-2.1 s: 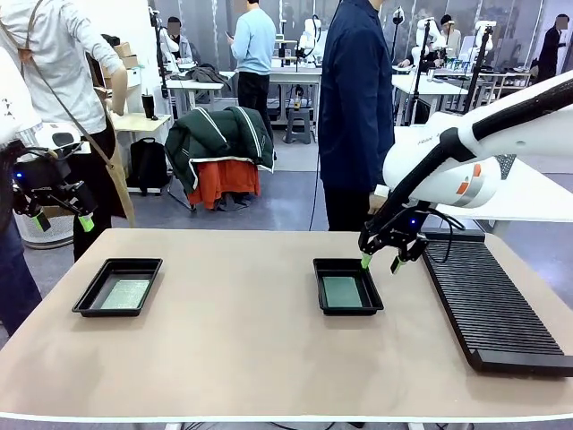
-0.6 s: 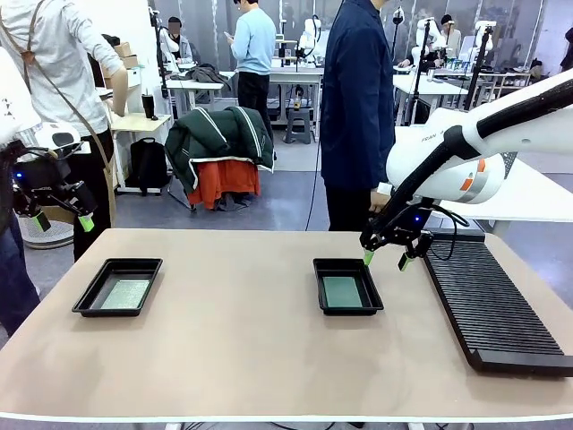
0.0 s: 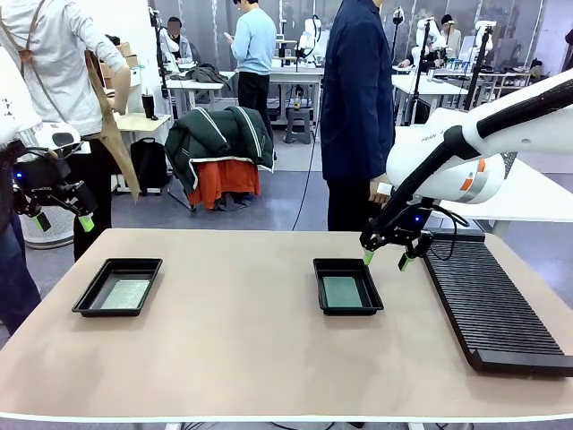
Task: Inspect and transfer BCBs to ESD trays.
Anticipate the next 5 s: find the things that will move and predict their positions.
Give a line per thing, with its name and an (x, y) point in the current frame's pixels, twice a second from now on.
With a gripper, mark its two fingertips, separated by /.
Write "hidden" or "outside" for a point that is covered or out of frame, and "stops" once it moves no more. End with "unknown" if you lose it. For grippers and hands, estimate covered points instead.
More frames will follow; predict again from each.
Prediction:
robot's left gripper: (88, 229)/(50, 229) (133, 225)/(94, 224) (220, 226)/(178, 226) (305, 244)/(264, 244) (335, 264)/(296, 263) (336, 276)/(299, 275) (334, 280)/(298, 280) (333, 283)/(304, 282) (327, 283)/(305, 282) (322, 283)/(309, 283) (318, 285)/(313, 284)
robot's right gripper: (399, 268)/(367, 262) (430, 247)/(400, 231) (492, 245)/(466, 222) (516, 254)/(495, 230) stops

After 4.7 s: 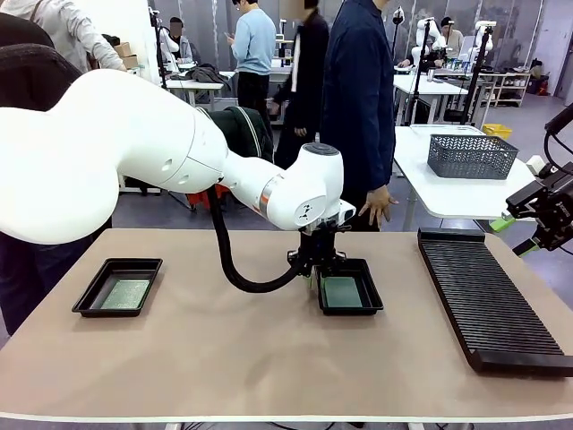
black tray with green circuit board: (346, 287) (345, 288) (344, 288) (344, 287) (337, 283) (321, 279) (285, 267) (231, 268) (198, 277) (187, 284) (188, 288)
robot's left gripper: (320, 284)/(311, 283) (316, 284)/(315, 284) (317, 282)/(316, 282) (317, 283)/(316, 283) (310, 275)/(309, 275) (295, 272)/(294, 272) (258, 261)/(257, 261) (208, 263)/(207, 263) (168, 270)/(166, 270) (161, 280)/(160, 281) (164, 287)/(163, 287)

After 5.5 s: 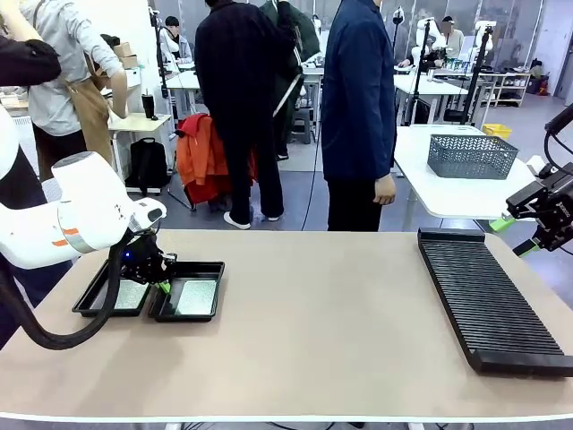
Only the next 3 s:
robot's left gripper: (166, 289)/(165, 289) (179, 282)/(150, 287) (188, 260)/(158, 263) (186, 251)/(149, 249) (178, 246)/(140, 243) stops

